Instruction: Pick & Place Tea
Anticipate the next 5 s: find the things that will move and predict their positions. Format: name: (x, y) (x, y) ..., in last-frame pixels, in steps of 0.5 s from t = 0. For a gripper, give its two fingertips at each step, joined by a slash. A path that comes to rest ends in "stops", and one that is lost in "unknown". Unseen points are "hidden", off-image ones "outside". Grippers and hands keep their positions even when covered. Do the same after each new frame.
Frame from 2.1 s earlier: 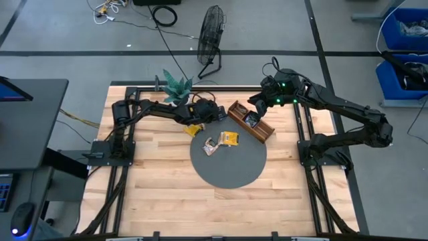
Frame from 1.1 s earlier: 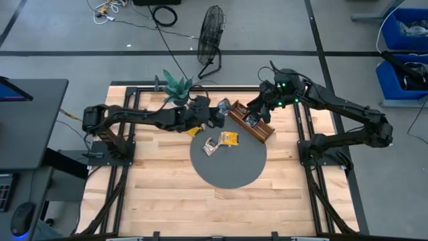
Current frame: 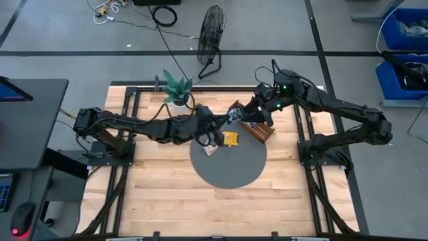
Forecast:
dark blue tea packet: (235, 114) (235, 114) (234, 112) (239, 112) (243, 110) (245, 114) (246, 115) (247, 117) stops
robot's left gripper: (230, 116)/(230, 116) (230, 114)/(230, 114) (226, 111)/(227, 113) (209, 117)/(209, 117) (192, 123)/(192, 123) (191, 128)/(191, 128) (191, 129)/(191, 129) (191, 124)/(192, 125) stops
robot's right gripper: (241, 120)/(239, 113) (239, 116)/(238, 114) (238, 113)/(238, 112) (242, 111)/(242, 111) (248, 112)/(248, 112) (248, 115)/(248, 115) (253, 116)/(253, 116) (250, 117)/(250, 117) stops

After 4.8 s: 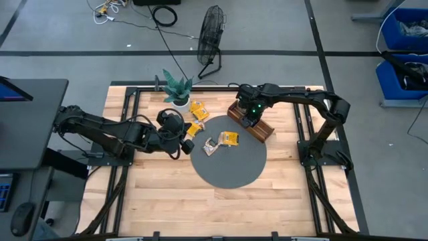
yellow tea packet: (229, 138) (229, 138) (229, 138) (229, 138) (229, 138) (229, 139) (229, 140) (229, 140) (221, 141) (218, 140) (215, 139)
robot's left gripper: (192, 124)/(192, 124) (192, 124)/(192, 124) (192, 124)/(192, 124) (192, 123)/(192, 124) (192, 123)/(192, 124) (192, 123)/(192, 124) (191, 123)/(192, 124) (191, 123)/(191, 124) (200, 129)/(200, 130) (205, 131)/(205, 134) (207, 131)/(207, 144)
robot's right gripper: (250, 120)/(250, 120) (250, 122)/(251, 120) (251, 118)/(256, 112) (237, 127)/(239, 120) (234, 143)/(234, 133) (234, 145)/(234, 135) (235, 144)/(235, 141) (237, 140)/(237, 140) (226, 144)/(226, 144) (219, 140)/(219, 140) (219, 142)/(219, 142)

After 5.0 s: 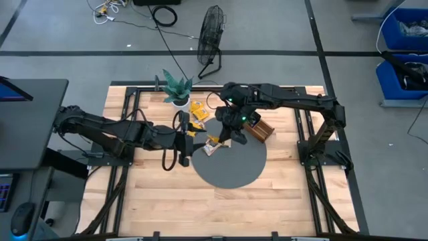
yellow tea packet: (215, 139) (214, 139) (213, 139) (213, 137) (216, 131) (219, 116) (220, 112) (220, 108) (220, 106) (223, 106) (237, 108)
robot's left gripper: (207, 131)/(207, 144) (213, 131)/(212, 142) (213, 136)/(212, 138) (211, 137)/(211, 137) (211, 130)/(211, 130) (214, 117)/(215, 118) (214, 111)/(215, 111) (214, 107)/(215, 108) (215, 108)/(215, 108) (215, 107)/(216, 110) (208, 103)/(212, 111)
robot's right gripper: (219, 142)/(219, 142) (218, 143)/(218, 143) (218, 142)/(218, 142) (220, 141)/(219, 139) (231, 118)/(231, 111) (231, 118)/(232, 110) (233, 119)/(234, 111) (229, 114)/(230, 106) (225, 111)/(225, 107) (225, 109)/(225, 109) (242, 108)/(242, 108)

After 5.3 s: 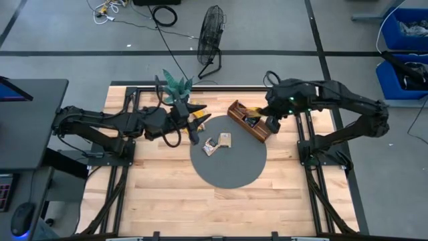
yellow tea packet: (254, 112) (265, 118) (265, 122) (265, 124) stops
robot's left gripper: (207, 106)/(211, 114) (208, 111)/(211, 119) (207, 118)/(210, 125) (207, 118)/(210, 125) (207, 118)/(210, 125) (207, 118)/(210, 125) (206, 119)/(209, 126) (202, 127)/(204, 137) (196, 135)/(192, 144) (199, 133)/(195, 141) (196, 129)/(193, 135)
robot's right gripper: (259, 113)/(259, 113) (268, 115)/(268, 115) (268, 122)/(268, 122) (270, 124)/(270, 124) (269, 126)/(269, 126) (267, 125)/(268, 124) (266, 124)/(269, 120) (259, 107)/(263, 102) (252, 103)/(255, 98) (249, 113)/(251, 108) (249, 114)/(251, 109)

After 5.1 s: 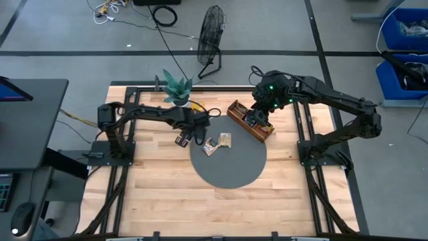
robot's left gripper: (196, 129)/(192, 135) (196, 132)/(192, 138) (195, 135)/(193, 139) (192, 137)/(192, 137) (194, 135)/(194, 135) (195, 134)/(195, 134) stops
robot's right gripper: (248, 114)/(251, 109) (248, 114)/(251, 108) (247, 114)/(250, 108) (247, 114)/(250, 108) (247, 114)/(249, 108) (234, 122)/(234, 115) (215, 139)/(215, 129) (207, 140)/(208, 130) (204, 139)/(205, 130) (203, 139)/(204, 130) (204, 137)/(204, 133)

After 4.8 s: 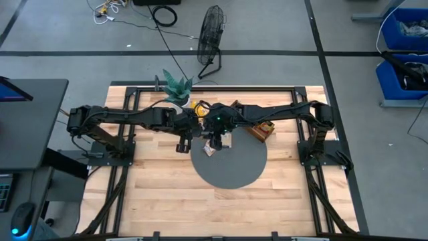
yellow tea packet: hidden hidden (213, 132) (234, 122) (251, 124) (265, 125) hidden (266, 127) (266, 128) (266, 128) hidden
robot's left gripper: (197, 133)/(197, 133) (197, 133)/(197, 133) (197, 129)/(197, 132) (192, 117)/(193, 121) (193, 115)/(195, 119) (194, 115)/(195, 119) (194, 115)/(195, 119) (194, 115)/(195, 119) (190, 117)/(192, 121) (189, 121)/(192, 124) (188, 121)/(190, 125)
robot's right gripper: (204, 138)/(204, 132) (204, 137)/(204, 136) (211, 130)/(211, 130) (241, 112)/(241, 112) (267, 115)/(267, 115) (268, 124)/(268, 124) (267, 126)/(267, 126) (266, 127)/(269, 124) (254, 107)/(258, 102) (234, 124)/(236, 117) (226, 147)/(227, 140)

